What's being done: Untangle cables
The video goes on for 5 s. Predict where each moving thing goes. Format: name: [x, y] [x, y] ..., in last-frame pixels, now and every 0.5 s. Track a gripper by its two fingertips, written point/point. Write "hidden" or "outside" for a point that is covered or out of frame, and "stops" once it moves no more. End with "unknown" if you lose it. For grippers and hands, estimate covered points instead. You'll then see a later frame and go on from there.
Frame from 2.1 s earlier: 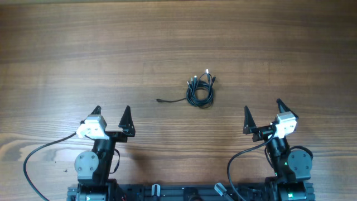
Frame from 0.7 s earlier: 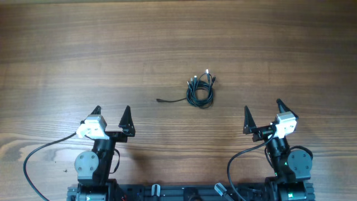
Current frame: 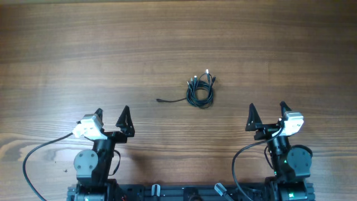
robot's left gripper: [101, 109]/[126, 107] [101, 100]/[126, 93] [105, 87]/[132, 82] [146, 65]/[169, 63] [180, 91]/[198, 91] [188, 98]/[205, 100] [191, 98]/[200, 100] [196, 96]/[196, 96] [188, 99]/[201, 95] [192, 99]/[192, 99] [188, 85]/[196, 83]
robot's right gripper: [252, 104]/[280, 103] [253, 98]/[281, 100] [250, 92]/[280, 93] [246, 93]/[275, 93] [247, 92]/[275, 94] [247, 91]/[275, 94] [247, 92]/[275, 95] [246, 93]/[273, 97] [245, 95]/[273, 98] [245, 95]/[273, 98] [234, 96]/[258, 98]

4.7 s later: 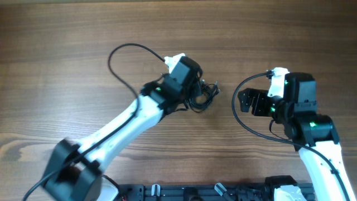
tangled black cable bundle: [201, 97] [201, 97] [202, 98] [201, 87] [204, 69] [210, 78] [212, 89] [216, 90] [219, 91] [216, 88] [213, 86]
robot's left gripper: [194, 85]/[194, 85] [186, 94]/[195, 91] [190, 104]/[197, 102] [194, 89]/[194, 89] [194, 76]/[194, 75] [202, 80]/[202, 80] [177, 85]/[178, 85] [187, 94]/[192, 93] [204, 103]/[209, 104] [207, 98]/[215, 99] [209, 95]/[213, 96]
robot's right gripper: [239, 94]/[265, 96] [233, 96]/[258, 98] [233, 96]/[258, 98] [233, 96]/[258, 98] [223, 77]/[240, 80] [218, 75]/[219, 75] [231, 92]/[231, 92] [229, 86]/[229, 86] [226, 85]/[226, 86] [211, 79]/[211, 80] [212, 81]/[212, 81]

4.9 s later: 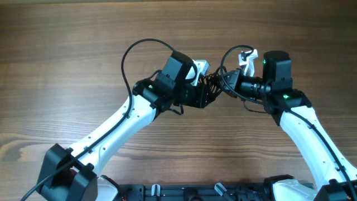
tangled black cable bundle: [213, 85] [212, 86] [211, 87] [211, 92] [210, 95] stops
robot's left gripper: [209, 96]/[214, 97] [202, 87]/[214, 89] [201, 86]/[211, 87] [191, 92]/[198, 92] [167, 88]/[178, 85] [194, 96]/[204, 96] [194, 99]/[205, 98] [197, 85]/[210, 85] [204, 94]/[212, 94] [202, 91]/[206, 91] [200, 92]/[208, 91]
robot's right gripper: [212, 81]/[212, 81] [213, 83]/[213, 83] [213, 83]/[213, 83] [213, 87]/[214, 87] [218, 89]/[218, 89] stops

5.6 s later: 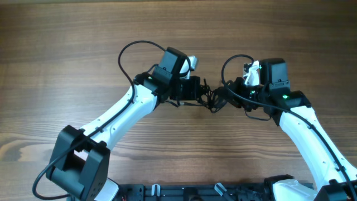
tangled black cable bundle: [209, 98] [213, 101] [202, 102] [194, 104] [195, 105] [196, 101] [201, 78] [201, 77] [199, 84] [190, 88] [187, 89]
robot's left gripper: [203, 92]/[203, 92] [171, 92]/[171, 91] [154, 86]/[155, 85] [167, 92]/[178, 89] [191, 109]/[207, 113] [203, 115]/[208, 117] [201, 80]/[201, 80] [200, 77]/[200, 77] [206, 78]/[206, 78] [203, 79]/[203, 79] [195, 80]/[195, 80]
robot's right gripper: [219, 93]/[220, 93] [238, 106]/[239, 107] [245, 101]/[251, 105] [235, 99]/[243, 103] [235, 99]/[243, 103] [234, 99]/[242, 103] [222, 92]/[230, 95] [207, 81]/[212, 81] [214, 81]/[214, 81] [232, 96]/[234, 98] [209, 82]/[214, 86]

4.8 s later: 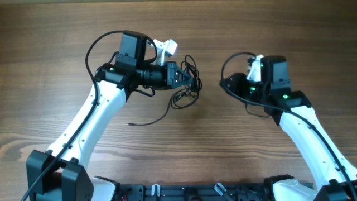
tangled black cable bundle: [184, 89] [189, 89] [191, 88] [193, 91] [193, 92] [193, 92] [196, 91] [202, 89] [199, 92] stops
robot's left gripper: [191, 79]/[191, 79] [198, 78]/[198, 78] [205, 81]/[205, 81] [207, 83]/[207, 83] [178, 96]/[194, 95] [170, 96]/[190, 95] [173, 96]/[194, 95] [191, 96]/[208, 97] [197, 98]/[197, 98] [133, 82]/[133, 82] [122, 80]/[134, 73]
robot's right gripper: [220, 82]/[227, 87] [207, 85]/[212, 90] [208, 87]/[211, 90] [209, 86]/[210, 87] [215, 90]/[215, 90] [207, 61]/[207, 61] [230, 72]/[230, 72] [249, 89]/[249, 89] [249, 92]/[249, 92] [285, 102]/[285, 102] [268, 91]/[268, 91]

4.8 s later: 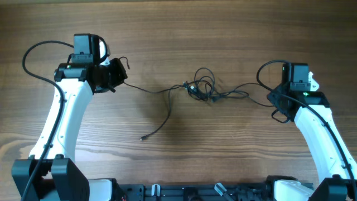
tangled black cable bundle: [199, 94] [195, 94] [196, 94] [194, 94] [191, 95] [185, 95] [170, 98] [171, 101] [175, 105] [175, 105] [184, 93]
robot's left gripper: [124, 76]/[124, 76] [144, 80]/[162, 74] [185, 97]/[202, 91] [186, 94]/[200, 88] [195, 98]/[198, 97] [156, 86]/[156, 86] [104, 82]/[104, 82] [99, 89]/[110, 77] [145, 84]/[161, 79] [179, 101]/[191, 101] [194, 77]/[194, 77]
robot's right gripper: [281, 101]/[282, 101] [253, 87]/[254, 87] [252, 87]/[252, 87] [252, 88]/[252, 89] [252, 89]/[252, 89] [262, 98]/[262, 98] [277, 108]/[277, 108] [275, 94]/[283, 102] [257, 87]/[267, 95] [257, 89]/[267, 97] [241, 84]/[251, 90]

